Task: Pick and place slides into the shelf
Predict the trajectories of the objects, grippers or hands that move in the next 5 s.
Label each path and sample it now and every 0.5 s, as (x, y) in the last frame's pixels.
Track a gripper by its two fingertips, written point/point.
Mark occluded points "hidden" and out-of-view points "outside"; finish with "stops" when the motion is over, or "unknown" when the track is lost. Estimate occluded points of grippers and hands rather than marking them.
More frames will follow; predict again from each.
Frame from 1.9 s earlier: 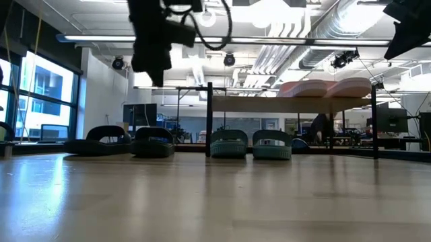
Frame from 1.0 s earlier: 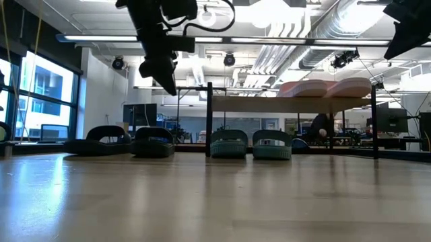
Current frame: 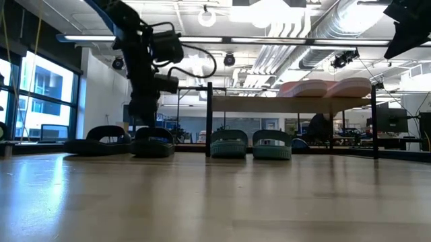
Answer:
black slide sandal: (153, 143) (153, 143) (153, 143) (155, 137) (161, 79) (197, 33) (237, 8) (268, 35) (302, 53) (311, 71) (319, 89)
robot's left gripper: (155, 123)/(154, 129) (159, 130)/(157, 136) (156, 132)/(156, 137) (157, 131)/(157, 132) (165, 81)/(165, 81) (204, 0)/(204, 0) (242, 9)/(242, 9) (279, 39)/(279, 39) (306, 55)/(306, 55) (319, 63)/(319, 63) (329, 78)/(329, 78)

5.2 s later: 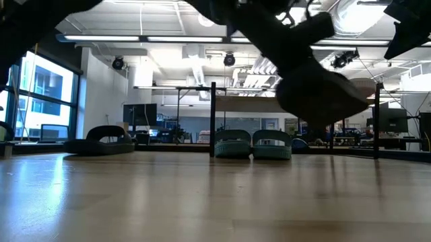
black slide sandal: (323, 96) (337, 123) (334, 125) (335, 135) (336, 144) (337, 148) stops
robot's left gripper: (325, 91)/(325, 91) (340, 114)/(340, 114) (340, 118)/(340, 118) (338, 130)/(338, 130) (340, 128)/(343, 137) (341, 104)/(345, 121) (263, 93)/(261, 97) (214, 71)/(214, 72) (198, 54)/(198, 54) (182, 76)/(182, 76) (167, 94)/(167, 94)
robot's right gripper: (387, 58)/(387, 58) (387, 59)/(387, 59) (387, 59)/(387, 59) (387, 59)/(387, 59) (387, 59)/(387, 59) (387, 59)/(387, 59) (369, 48)/(369, 48) (353, 51)/(353, 51) (338, 42)/(338, 42) (333, 52)/(333, 52) (332, 42)/(332, 42)

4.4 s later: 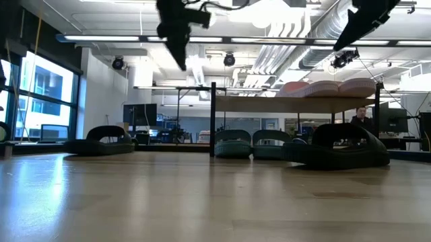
black slide sandal: (337, 148) (337, 148) (337, 148) (337, 148) (337, 148) (344, 149) (363, 144) (381, 141) (397, 141) (398, 142) (400, 144)
robot's left gripper: (185, 70)/(185, 70) (169, 92)/(169, 92) (155, 96)/(155, 96) (147, 100)/(147, 100) (148, 100)/(148, 100) (148, 100)/(148, 100) (148, 100)/(148, 100) (148, 99)/(148, 99) (148, 99)/(148, 99) (150, 99)/(150, 99) (152, 98)/(152, 98)
robot's right gripper: (335, 50)/(335, 50) (330, 41)/(330, 41) (321, 36)/(321, 36) (311, 71)/(318, 68) (341, 126)/(344, 115) (361, 135)/(362, 122) (361, 128)/(361, 128) (378, 115)/(378, 114) (402, 123)/(402, 123) (404, 134)/(404, 134) (398, 132)/(398, 132)

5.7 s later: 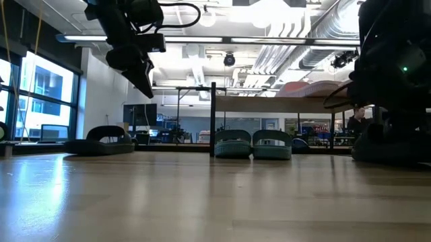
black slide sandal: (400, 145) (400, 147) (397, 147) (395, 148) (395, 148) (395, 148) (393, 148) (387, 148) (379, 148) stops
robot's right gripper: (396, 138)/(396, 138) (394, 140)/(395, 132) (382, 122)/(384, 115) (408, 74)/(412, 73) outside outside outside (425, 164)/(425, 164) outside (391, 125)/(391, 125) (383, 119)/(383, 119)

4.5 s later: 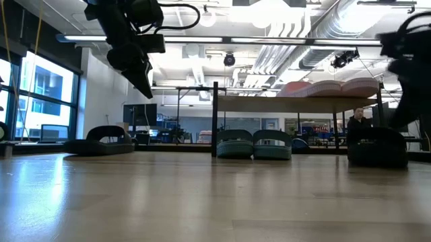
black slide sandal: (377, 148) (377, 148) (377, 148) (379, 148) (382, 148) (384, 148) (384, 148) (384, 148) (380, 148) (372, 147) (368, 147)
robot's left gripper: (151, 98)/(151, 98) (152, 98)/(152, 98) (159, 94)/(159, 94) (159, 94)/(159, 94) (159, 94)/(159, 94) (162, 93)/(162, 93) stops
robot's right gripper: (392, 128)/(392, 128) (381, 122)/(381, 122) (340, 131)/(340, 131) (329, 153)/(329, 153) (362, 162)/(362, 162) (380, 159)/(380, 159) (419, 138)/(419, 138) outside outside (421, 167)/(421, 167) (412, 167)/(412, 167)

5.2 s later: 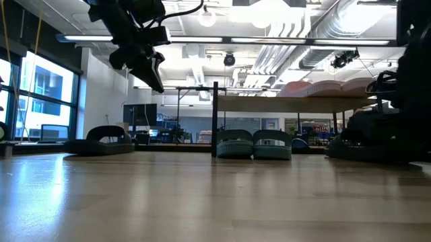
black slide sandal: (366, 147) (360, 146) (358, 146) (354, 146) stops
robot's left gripper: (163, 93)/(163, 93) (163, 93)/(163, 93) (163, 92)/(163, 92) (163, 92)/(163, 93) (163, 92)/(163, 92) (163, 92)/(163, 92) (163, 92)/(163, 92) (160, 94)/(160, 94) (161, 86)/(161, 86) (157, 74)/(156, 74) (136, 82)/(136, 82)
robot's right gripper: (403, 163)/(403, 163) (392, 159)/(392, 159) (390, 163)/(390, 163) (380, 161)/(380, 161) (379, 161)/(379, 161) (386, 161)/(386, 161) (386, 156)/(386, 156) (350, 116)/(350, 116) (293, 33)/(293, 33) (330, 37)/(330, 37) (337, 48)/(337, 48)

